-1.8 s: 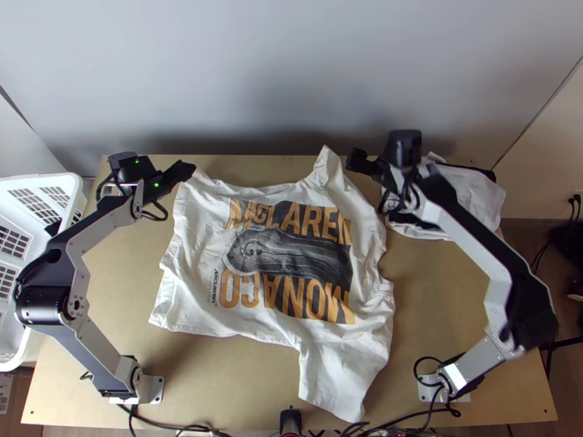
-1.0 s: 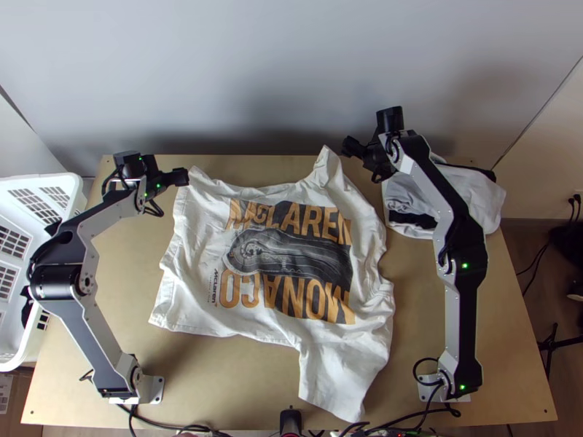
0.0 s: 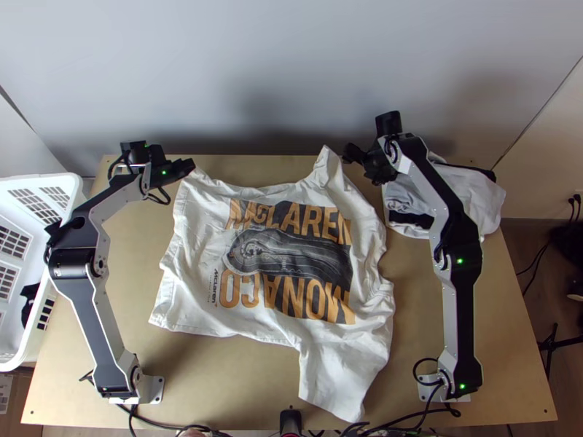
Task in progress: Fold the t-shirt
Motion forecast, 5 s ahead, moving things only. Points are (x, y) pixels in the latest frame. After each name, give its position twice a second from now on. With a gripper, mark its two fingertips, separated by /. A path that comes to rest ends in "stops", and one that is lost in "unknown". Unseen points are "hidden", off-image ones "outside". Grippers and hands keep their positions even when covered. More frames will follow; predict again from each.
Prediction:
white printed t-shirt: (284, 269) (284, 269) (284, 269) (283, 268) (282, 267) (282, 262) (291, 232) (308, 186) (309, 192) (299, 231) (290, 270)
robot's left gripper: (196, 167)/(196, 167) (195, 166)/(195, 166) (195, 166)/(195, 166) (190, 148)/(190, 148) (190, 147)/(190, 147) (188, 146)/(188, 146) (148, 82)/(148, 82) outside outside (146, 153)/(146, 153) (180, 180)/(180, 180)
robot's right gripper: (339, 160)/(362, 174) (331, 185)/(355, 198) (348, 180)/(349, 181) (361, 153)/(361, 154) (343, 177)/(358, 182) (347, 189)/(348, 189) (372, 94)/(372, 94) (540, 26)/(540, 26) outside (379, 204)/(379, 204) (371, 189)/(371, 189)

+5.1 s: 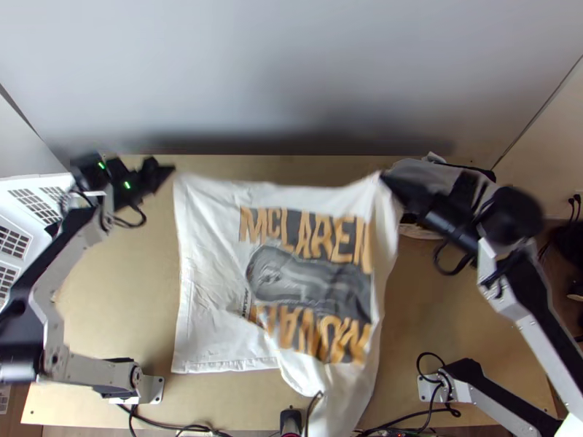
white printed t-shirt: (288, 278) (310, 153) (299, 234) (288, 288) (283, 291) (278, 293) (274, 285) (270, 276) (267, 269) (268, 264) (269, 261)
robot's left gripper: (177, 162)/(177, 162) (84, 39)/(84, 39) outside (85, 105)/(85, 105) (174, 188)/(174, 188) (175, 190)/(175, 190) (180, 170)/(180, 170) (168, 159)/(168, 159) (159, 157)/(159, 157) (170, 153)/(170, 153) (171, 151)/(171, 151)
robot's right gripper: (378, 168)/(378, 168) (483, 36)/(483, 36) outside (433, 134)/(433, 134) (363, 185)/(363, 185) (367, 179)/(367, 179) (353, 178)/(353, 178) (353, 180)/(353, 180) (361, 176)/(361, 176) (356, 166)/(356, 166) (359, 158)/(359, 158)

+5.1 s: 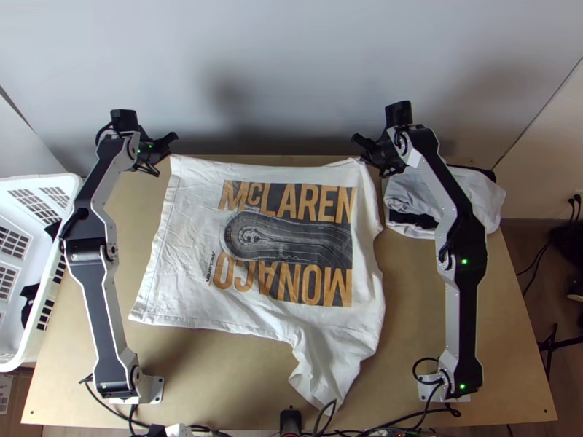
white printed t-shirt: (269, 260) (269, 262) (270, 263) (269, 260) (268, 257) (268, 261) (268, 264) (270, 270) (272, 275) (273, 278) (273, 280)
robot's left gripper: (171, 153)/(171, 153) (174, 155)/(174, 155) (165, 161)/(165, 161) (153, 158)/(153, 158) (151, 151)/(151, 151) (152, 152)/(152, 152) (143, 164)/(143, 164) (144, 175)/(144, 175) (150, 191)/(150, 191) (151, 205)/(151, 205) (153, 222)/(153, 222)
robot's right gripper: (359, 158)/(359, 158) (360, 165)/(360, 165) (369, 176)/(369, 176) (370, 168)/(370, 168) (369, 160)/(369, 160) (363, 174)/(363, 174) (365, 185)/(365, 185) (366, 195)/(366, 195) (363, 218)/(363, 218) (361, 238)/(361, 238) (359, 260)/(359, 260)

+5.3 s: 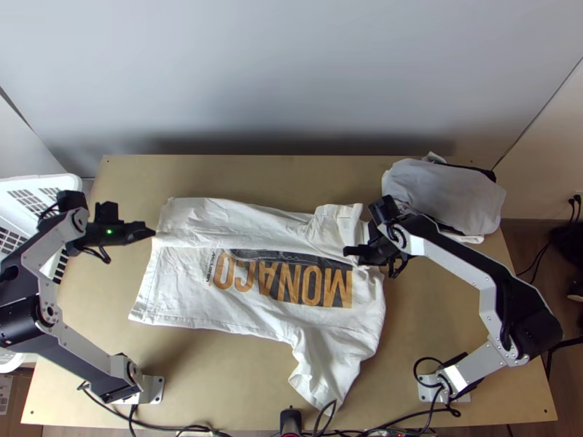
robot's left gripper: (156, 235)/(156, 235) (149, 226)/(166, 223) (138, 263)/(158, 268) (113, 300)/(136, 308) (126, 309)/(146, 315) (131, 312)/(146, 316) (129, 308)/(143, 313) (136, 310)/(138, 310) stops
robot's right gripper: (357, 263)/(357, 263) (345, 250)/(363, 249) (351, 290)/(374, 293) (357, 320)/(378, 327) (359, 326)/(380, 335) (359, 332)/(380, 342) (360, 335)/(382, 345) (361, 336)/(383, 346) (362, 337)/(384, 348) (364, 338)/(386, 349) (357, 336)/(379, 347)

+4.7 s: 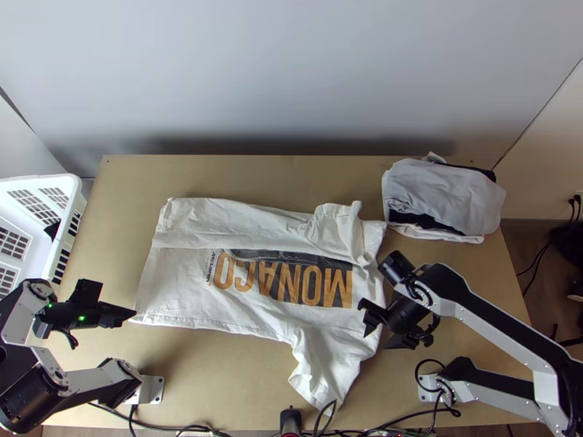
white printed t-shirt: (273, 281) (273, 281) (272, 281) (273, 279) (273, 275) (274, 265) (273, 255) (273, 247) (274, 243) (276, 240) (277, 239)
robot's left gripper: (137, 314)/(137, 314) (136, 313)/(136, 313) (135, 312)/(135, 312) (134, 311)/(134, 311) (130, 273)/(130, 273) (129, 251)/(129, 251) (137, 232)/(137, 232) (142, 226)/(142, 226) (152, 222)/(152, 222) (177, 204)/(177, 204) (180, 199)/(180, 199)
robot's right gripper: (361, 337)/(383, 348) (356, 335)/(377, 346) (359, 332)/(376, 341) (365, 332)/(367, 333) (367, 301)/(368, 301) (377, 288)/(377, 288) (376, 263)/(377, 263) (384, 243)/(384, 243) (380, 232)/(380, 232) (377, 222)/(377, 222) (379, 222)/(381, 223)

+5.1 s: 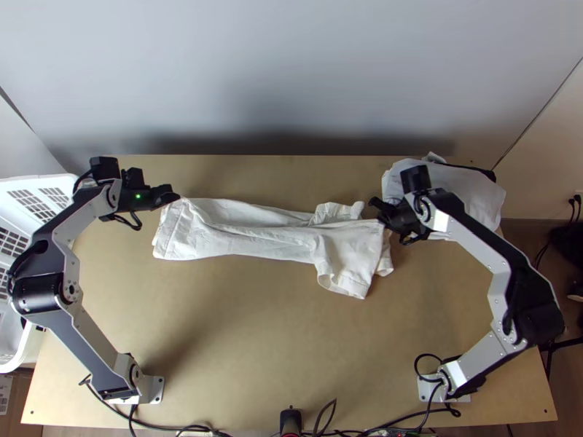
robot's left gripper: (181, 199)/(181, 199) (182, 201)/(182, 201) (180, 197)/(180, 197) (175, 191)/(175, 191) (178, 182)/(178, 182) (174, 184)/(174, 184) (172, 184)/(172, 184) (167, 182)/(167, 182) (164, 181)/(164, 181) stops
robot's right gripper: (376, 219)/(385, 225) (371, 259)/(389, 269) (359, 268)/(375, 276) (365, 244)/(365, 244) (367, 242)/(368, 243) (360, 256)/(376, 266) (348, 316)/(372, 326) (337, 311)/(359, 318) (342, 302)/(363, 308) (350, 302)/(351, 302) (348, 301)/(349, 301)

